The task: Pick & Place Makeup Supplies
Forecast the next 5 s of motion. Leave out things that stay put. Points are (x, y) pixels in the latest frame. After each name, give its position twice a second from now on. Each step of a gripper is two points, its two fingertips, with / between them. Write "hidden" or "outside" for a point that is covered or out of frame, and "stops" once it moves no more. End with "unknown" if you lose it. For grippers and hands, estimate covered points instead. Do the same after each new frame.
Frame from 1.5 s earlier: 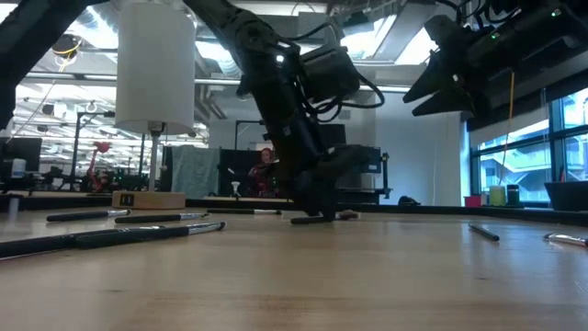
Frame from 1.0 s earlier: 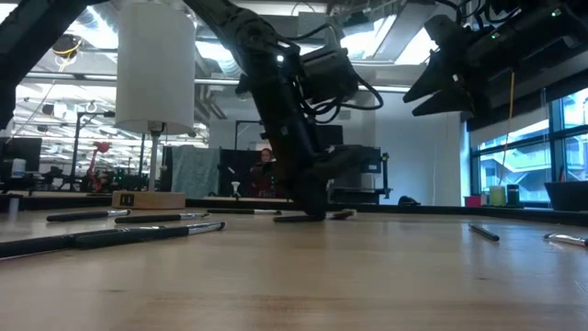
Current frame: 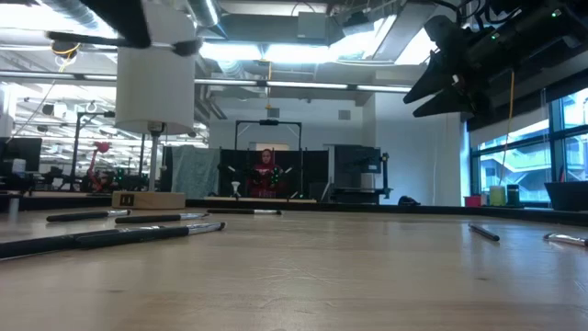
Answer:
black makeup brush with wide head: (124, 43) hidden hidden hidden (72, 1) (77, 1) (99, 4) (103, 26) (41, 30) hidden hidden
robot's left gripper: (145, 50)/(148, 50) (69, 44)/(70, 43) outside outside outside outside outside outside outside outside outside
robot's right gripper: (404, 104)/(413, 116) (403, 108)/(413, 120) (353, 66)/(358, 84) outside/(242, 24) outside outside outside outside outside outside outside

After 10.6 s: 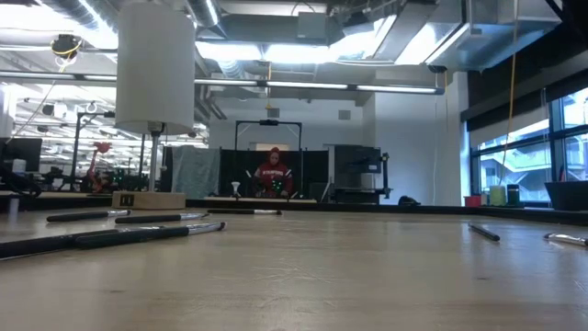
slim black and silver makeup brush: (244, 211) (244, 211) (244, 211) (244, 211) (244, 211) (244, 211) (244, 211) (244, 211) (240, 204) (217, 166) (136, 82)
robot's left gripper: outside outside outside (91, 68)/(93, 67) (219, 96)/(222, 94) (278, 167)/(281, 168) (265, 192)/(267, 193) (259, 209)/(259, 211) (256, 212)/(257, 212) (238, 167)/(239, 168) (162, 78)/(163, 77)
robot's right gripper: outside outside outside (256, 118)/(270, 121) (318, 74)/(325, 87) (375, 66)/(379, 78) stops

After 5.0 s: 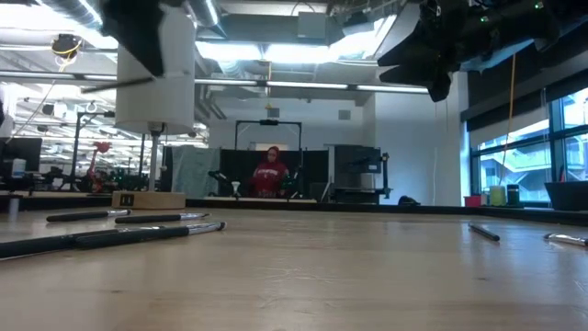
slim black and silver makeup brush: (136, 82) (61, 51) (60, 136) (59, 222) (59, 222) (59, 222) (59, 222) (59, 222) (45, 166) (28, 97) (12, 40)
slim black and silver makeup brush: (89, 215) (89, 215) (82, 215) (75, 214) stops
robot's left gripper: (162, 78)/(163, 77) (99, 42)/(99, 41) (42, 23)/(42, 23) (77, 98)/(78, 97) (103, 181)/(106, 185) (89, 208)/(90, 214) (109, 182)/(110, 184) (83, 214)/(85, 217) (83, 225)/(84, 226) (84, 114)/(85, 113) (43, 42)/(44, 40)

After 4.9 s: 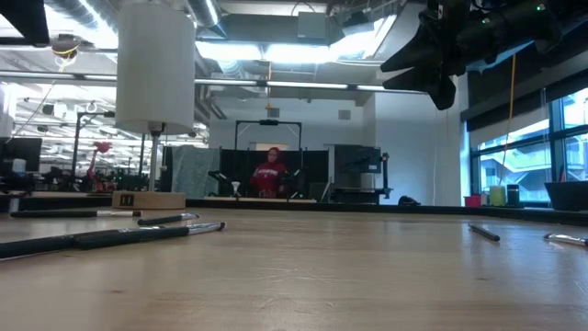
slim black and silver makeup brush: (14, 41) (7, 34) (2, 39) hidden hidden hidden hidden hidden hidden hidden hidden
slim black and silver makeup brush: (75, 214) (75, 214) (75, 214) (75, 214) (75, 214) (75, 214) (75, 214) (74, 214) (71, 214) (69, 195) (58, 102)
robot's left gripper: (45, 49)/(46, 47) (3, 42)/(2, 40) outside outside outside (78, 52)/(82, 49) (136, 140)/(141, 143) (120, 192)/(122, 197) (107, 216)/(107, 218) (108, 211)/(108, 212) (111, 105)/(112, 105)
robot's right gripper: (380, 71)/(382, 86) (380, 71)/(382, 86) (380, 71)/(383, 87) (380, 71)/(383, 87) (380, 71)/(383, 87) (378, 66)/(381, 83) (380, 74)/(383, 88) (383, 83)/(387, 97) stops

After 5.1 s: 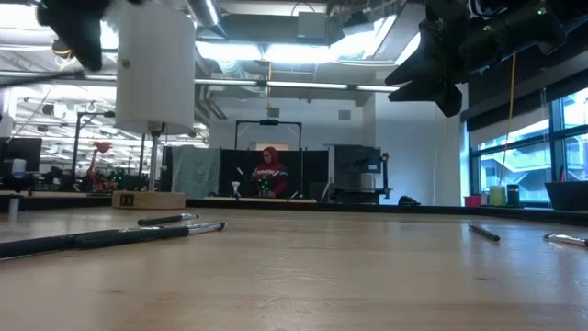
slim black and silver makeup brush: (55, 76) (41, 23) (8, 18) hidden hidden hidden hidden hidden hidden hidden hidden
robot's left gripper: (100, 77)/(101, 76) (69, 6)/(68, 3) outside outside outside (32, 65)/(36, 63) (2, 107)/outside outside outside (44, 38)/(43, 36) outside

